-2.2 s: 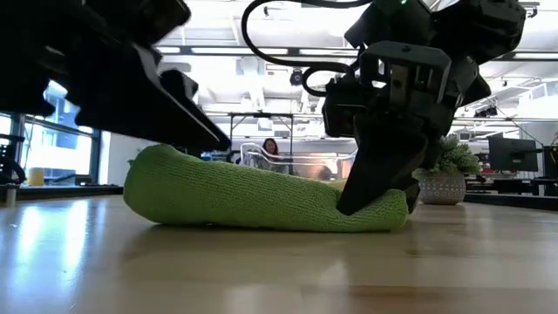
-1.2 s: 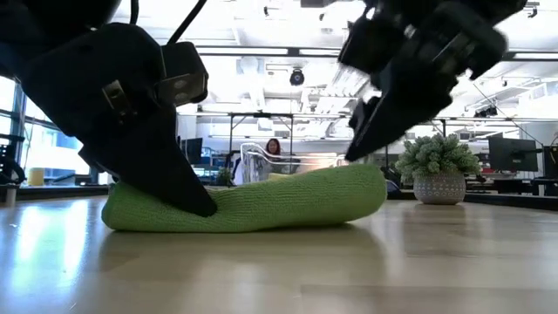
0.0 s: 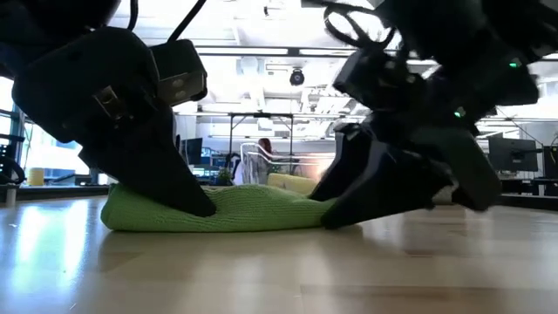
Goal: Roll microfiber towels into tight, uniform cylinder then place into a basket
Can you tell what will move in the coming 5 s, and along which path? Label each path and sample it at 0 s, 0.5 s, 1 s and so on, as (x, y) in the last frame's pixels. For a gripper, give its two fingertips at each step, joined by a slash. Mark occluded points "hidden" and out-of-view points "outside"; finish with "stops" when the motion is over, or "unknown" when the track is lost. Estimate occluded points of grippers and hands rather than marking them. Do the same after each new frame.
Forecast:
green microfiber towel: (234, 208) (227, 197) (230, 201) (233, 204) (233, 206) (232, 207) (231, 203) (249, 183) (289, 129) (309, 121) (311, 155)
left gripper: (212, 212)/(203, 207) (186, 150)/(177, 155) (204, 179)/(200, 177) (222, 208)/(222, 198) (229, 220)/(231, 206) (230, 219)/(230, 205) (203, 181)/(206, 176) (184, 95)/(188, 108) (193, 59)/(193, 76) (200, 70)/(198, 82) (201, 83)/(198, 92)
right gripper: (326, 223)/(309, 203) (313, 212)/(312, 205) (318, 189)/(320, 182) (322, 165)/(328, 159) (295, 135)/(298, 126) (267, 198)/(268, 179) (254, 220)/(256, 202) (269, 189)/(273, 179) (297, 131)/(302, 125) (311, 125)/(315, 120) (314, 158)/(318, 153)

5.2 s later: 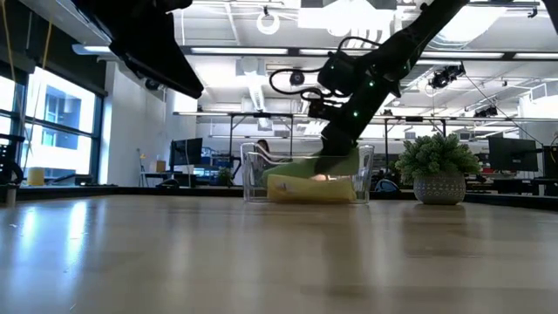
left gripper: (201, 88)/(198, 96) (201, 89)/(197, 96) (195, 85)/(192, 94) (170, 67)/(169, 77) (144, 49)/(145, 61) (138, 64)/(139, 75) (147, 101)/(145, 110) (150, 116)/(147, 124) (152, 109)/(149, 117) (157, 81)/(154, 88) (150, 82)/(146, 90)
right gripper: (316, 171)/(319, 166) (330, 138)/(328, 133) (346, 110)/(341, 104) (369, 98)/(370, 86) (393, 85)/(400, 68) (408, 88)/(410, 79) (417, 100)/(408, 108) (424, 116)/(413, 131) (429, 128)/(419, 140) (424, 116)/(411, 119) (423, 108)/(418, 115)

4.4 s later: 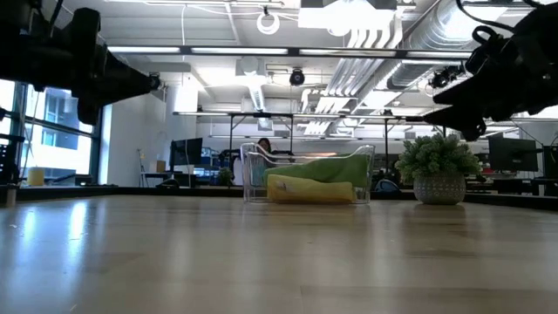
left gripper: (159, 80)/(156, 87) (151, 82)/(148, 90) (144, 84)/(140, 92) (140, 86)/(135, 95) (141, 90)/(136, 98) stops
right gripper: (424, 118)/(410, 120) (423, 110)/(417, 116) (423, 102)/(424, 113) (424, 98)/(430, 112) (426, 102)/(434, 115) stops

